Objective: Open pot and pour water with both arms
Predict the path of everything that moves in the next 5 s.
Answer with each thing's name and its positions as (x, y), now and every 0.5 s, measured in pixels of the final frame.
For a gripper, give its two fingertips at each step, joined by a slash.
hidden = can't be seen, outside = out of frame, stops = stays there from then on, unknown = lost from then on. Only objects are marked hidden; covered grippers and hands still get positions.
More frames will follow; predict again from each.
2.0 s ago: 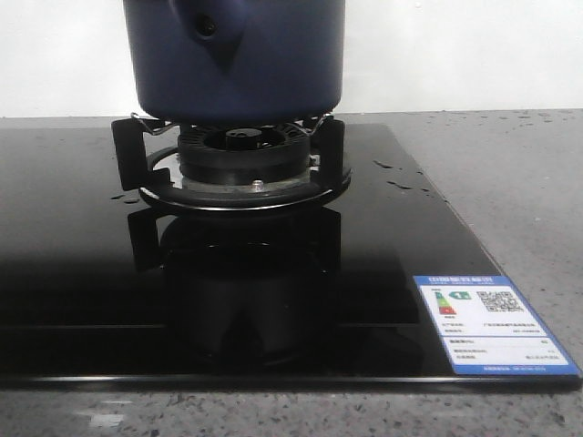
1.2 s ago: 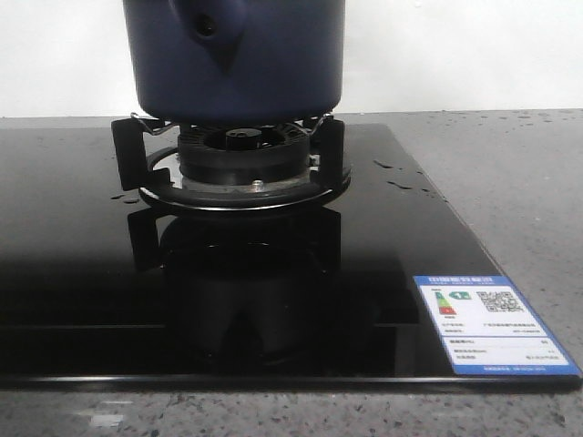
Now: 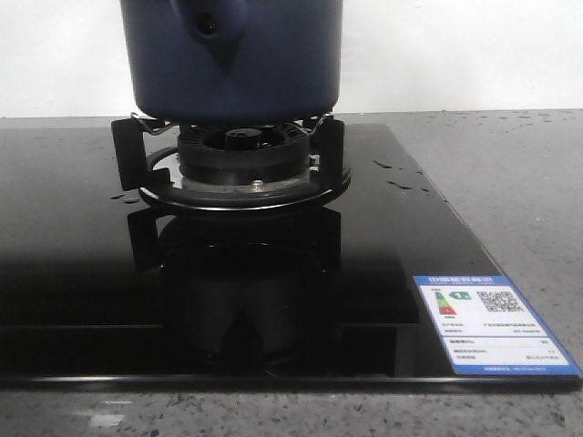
light blue ribbed cup: hidden hidden hidden hidden (570, 76) (564, 105) (561, 118) stops
right gripper: outside outside outside outside (542, 82)/(574, 76) (529, 107)/(565, 99) outside outside outside outside outside

